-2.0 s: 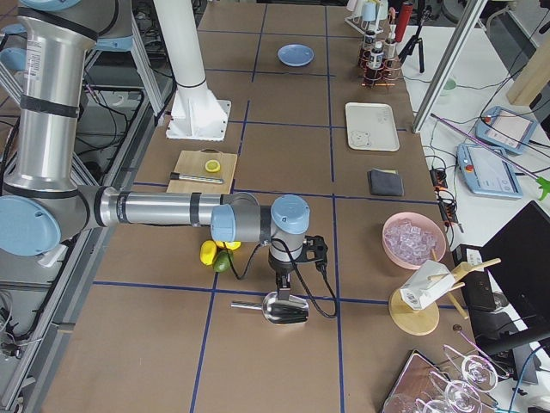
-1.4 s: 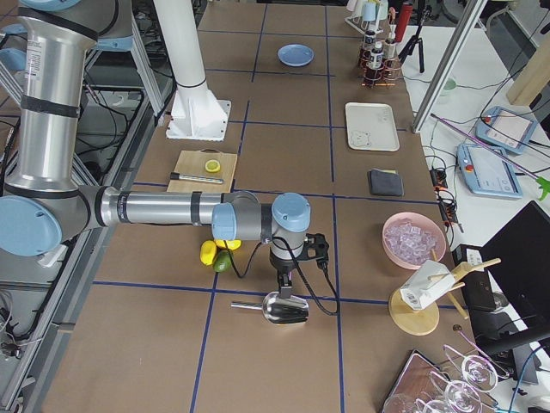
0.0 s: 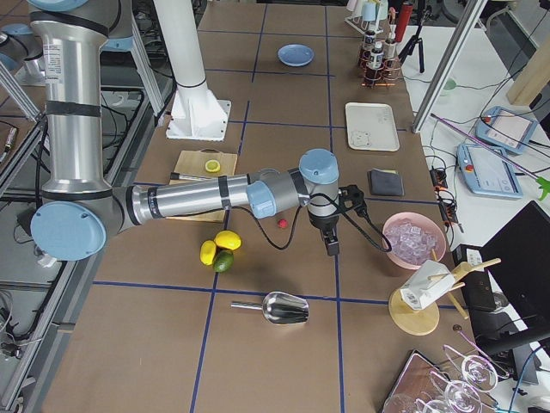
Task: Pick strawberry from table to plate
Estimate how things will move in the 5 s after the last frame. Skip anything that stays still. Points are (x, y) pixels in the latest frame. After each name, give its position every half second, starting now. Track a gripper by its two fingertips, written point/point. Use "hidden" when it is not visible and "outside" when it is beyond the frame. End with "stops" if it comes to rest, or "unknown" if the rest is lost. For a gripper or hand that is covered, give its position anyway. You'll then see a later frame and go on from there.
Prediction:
blue plate: (296, 55) (296, 55) (296, 55) (296, 55) (296, 57) (305, 60) (313, 73) (306, 90) (299, 108) (293, 119) (292, 121)
left gripper: outside outside (306, 36)/(306, 33) (300, 44)/(300, 41) (299, 48)/(299, 46) (308, 52)/(308, 49) (315, 64)/(315, 61) (308, 80)/(308, 78) (300, 97)/(300, 94) (295, 108)/(295, 105) (295, 108)/(295, 105)

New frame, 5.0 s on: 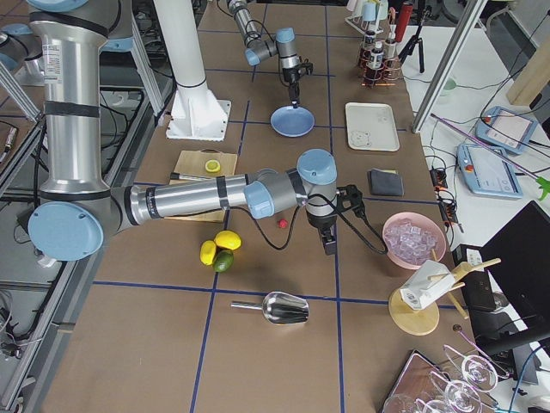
red strawberry: (282, 224) (282, 224) (282, 224) (282, 224) (282, 224) (282, 224) (282, 224) (282, 224) (284, 202) (290, 157) (294, 123)
left gripper: (295, 108)/(295, 105) (319, 70)/(319, 67) outside outside outside outside outside outside outside outside outside
right gripper: (331, 254)/(329, 248) (332, 232)/(330, 226) (327, 218)/(326, 212) (318, 210)/(317, 205) (307, 213)/(305, 208) (294, 227)/(292, 222) (289, 227)/(288, 222) (285, 226)/(283, 221) (285, 205)/(284, 200) (290, 160)/(289, 155) (294, 125)/(293, 121)

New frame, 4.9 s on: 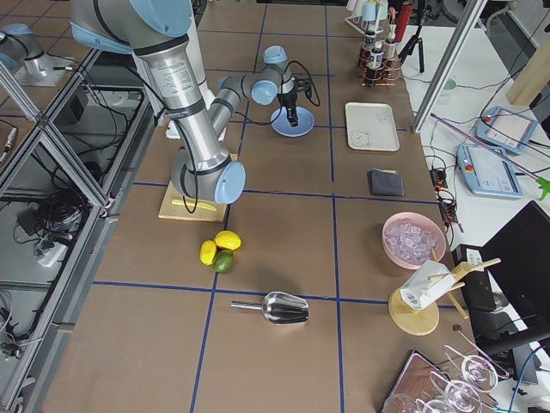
right gripper: (294, 126)/(293, 121) (293, 125)/(292, 120) (292, 125)/(291, 120) (291, 124)/(291, 119) (312, 134)/(312, 129) (334, 144)/(335, 139) (338, 215)/(340, 209) (330, 277)/(333, 271) (304, 312)/(304, 305) (301, 314)/(301, 307) (298, 315)/(298, 308)

